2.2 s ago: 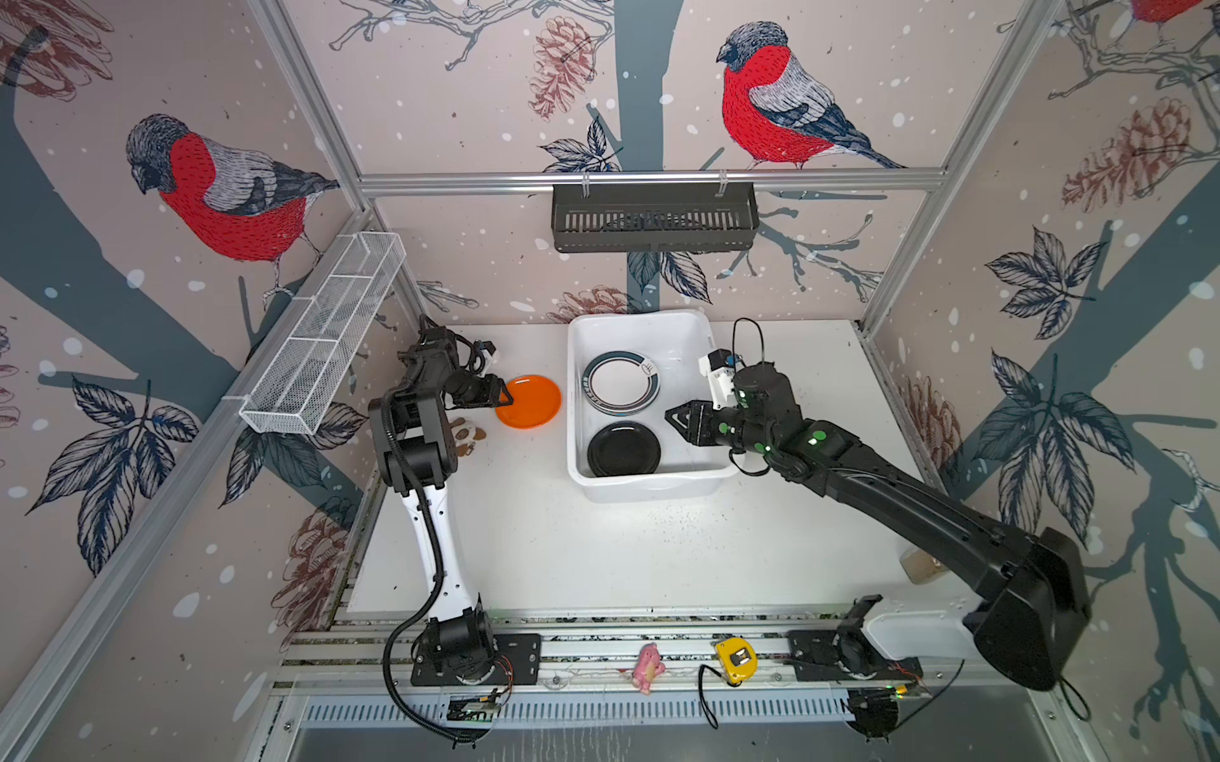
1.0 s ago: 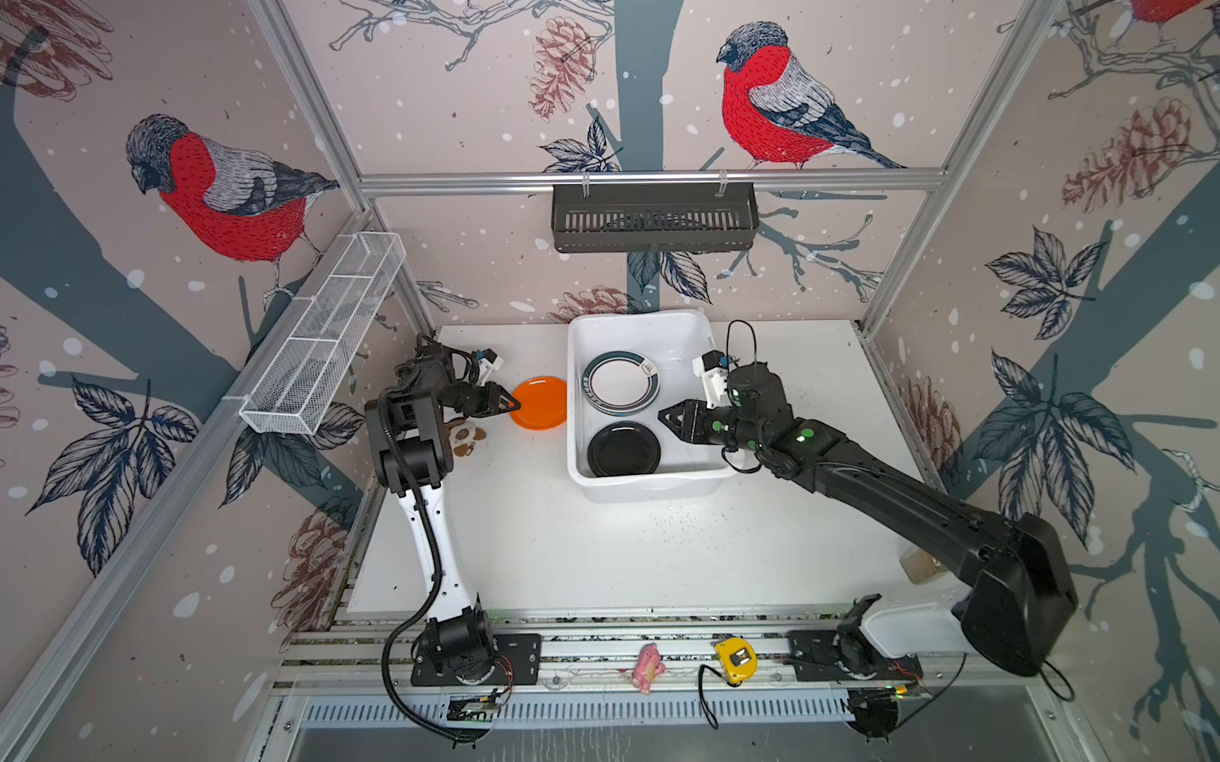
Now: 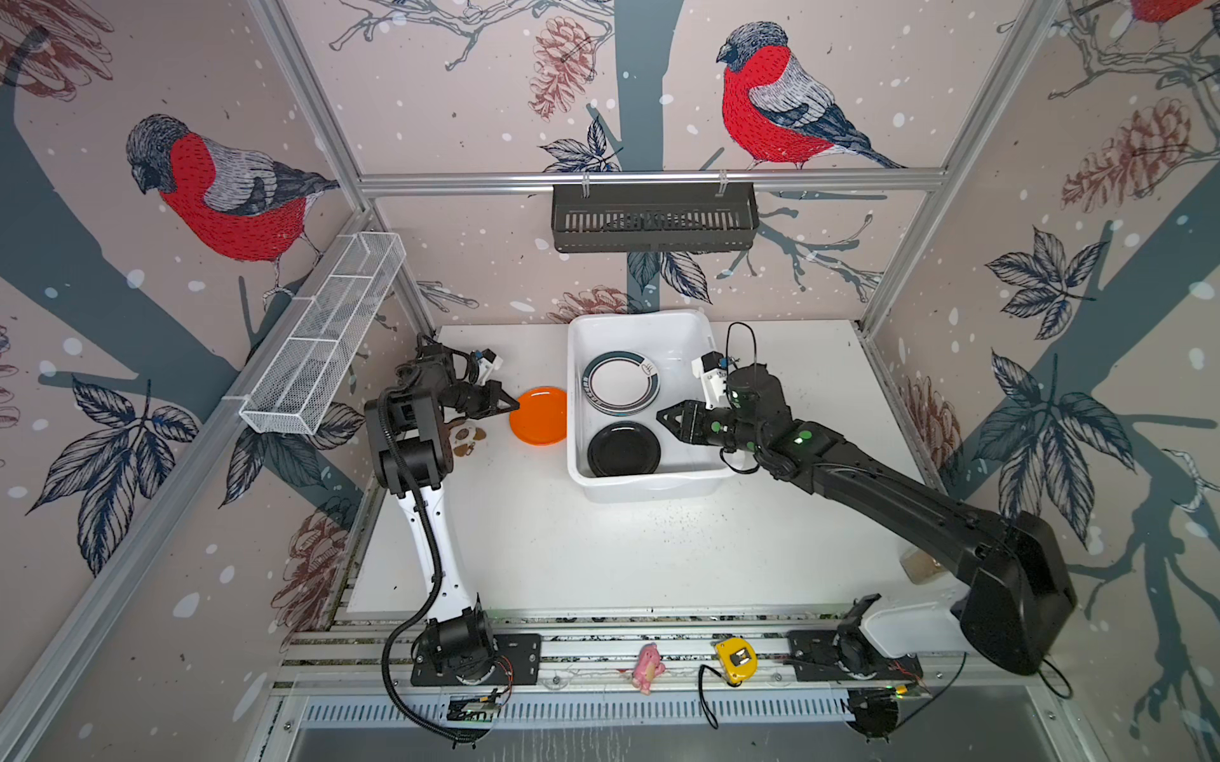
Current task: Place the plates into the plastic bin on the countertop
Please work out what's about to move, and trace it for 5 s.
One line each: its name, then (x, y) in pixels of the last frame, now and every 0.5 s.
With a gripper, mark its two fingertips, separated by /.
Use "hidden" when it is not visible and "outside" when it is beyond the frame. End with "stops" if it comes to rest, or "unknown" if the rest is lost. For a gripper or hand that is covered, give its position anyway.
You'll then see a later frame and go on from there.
orange plate: (541, 415) (538, 400) (530, 392) (526, 391) (526, 377) (520, 360) (544, 358) (563, 373) (574, 382) (582, 381) (619, 372)
robot's left gripper: (517, 406)/(518, 405) (512, 391)/(513, 391) (501, 380)/(503, 379) (497, 376)/(499, 376) (496, 362)/(497, 361) (488, 344)/(490, 344) (509, 337)/(512, 337) (529, 352)/(531, 352) (542, 360)/(544, 361) (539, 361)/(551, 365) (519, 343)/(547, 353)
robot's right gripper: (658, 415)/(667, 416) (657, 417)/(666, 418) (655, 418)/(664, 419) (653, 415)/(662, 416) (651, 414)/(660, 415) (645, 410)/(654, 411) (616, 388)/(628, 388) (601, 378)/(613, 378) (597, 388)/(603, 388) (597, 387)/(599, 387) (649, 369)/(650, 369)

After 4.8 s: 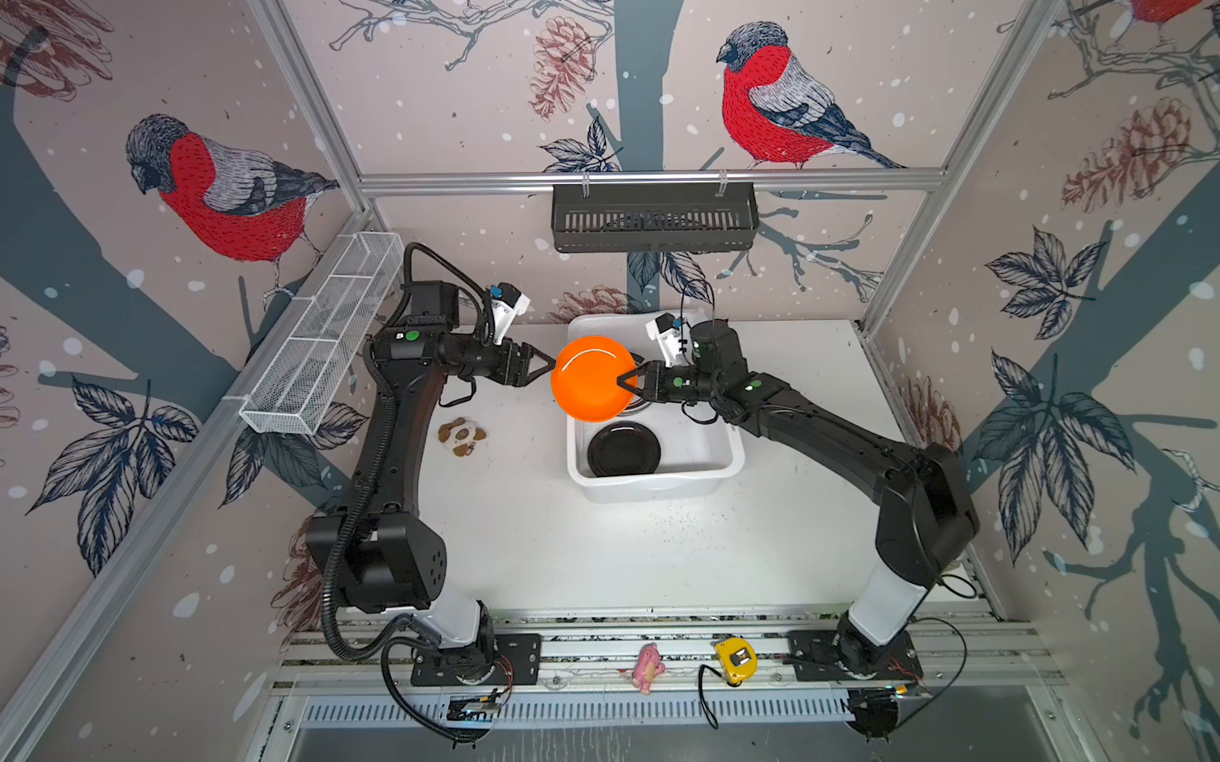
orange plate: (595, 379) (633, 381) (658, 396) (649, 422) (640, 435) (637, 440) (634, 444) stops
robot's left gripper: (529, 355)/(553, 364) (502, 329)/(535, 342) (493, 338)/(526, 348) (502, 342)/(532, 352) (506, 342)/(535, 351) (508, 344)/(535, 352) (510, 346)/(537, 354) (511, 352)/(538, 360) stops
robot's right gripper: (619, 380)/(621, 380) (671, 365)/(673, 366) (677, 392)/(680, 392) (664, 414)/(667, 415) (659, 428)/(661, 428) (659, 434)/(664, 434) (663, 439)/(668, 439) (661, 441)/(669, 441) (659, 433)/(669, 433) (655, 431)/(662, 431) (653, 435)/(658, 434)

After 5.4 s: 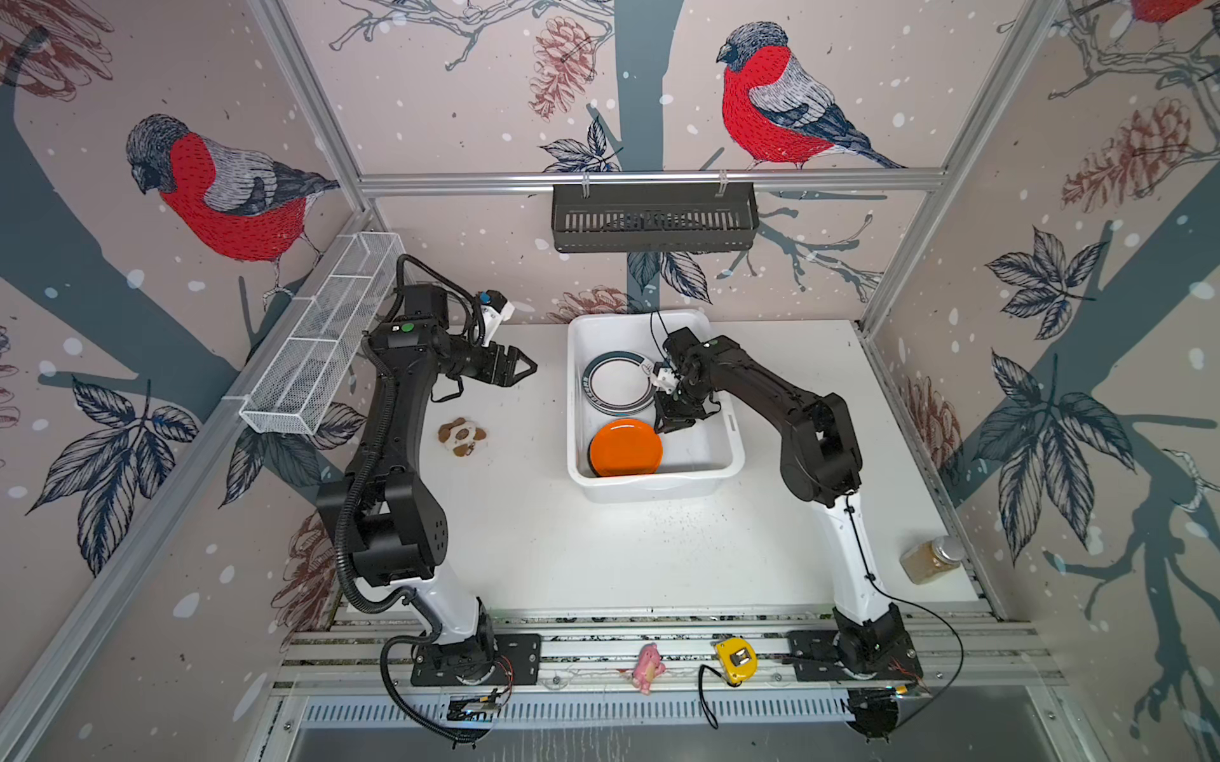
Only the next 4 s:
robot's left gripper: (508, 360)/(535, 368) (506, 360)/(535, 368) (494, 355)/(532, 366) (461, 342)/(510, 347) (452, 376)/(502, 375) (456, 420)/(503, 415) (460, 444)/(507, 437) (455, 444)/(503, 438) (466, 433)/(512, 431)
robot's right gripper: (655, 431)/(663, 431) (656, 427)/(664, 426) (659, 350)/(674, 351) (705, 316)/(732, 319) (742, 346)/(785, 352) (781, 375)/(825, 383) (818, 409)/(867, 420) (820, 445)/(868, 457) (811, 416)/(858, 424)

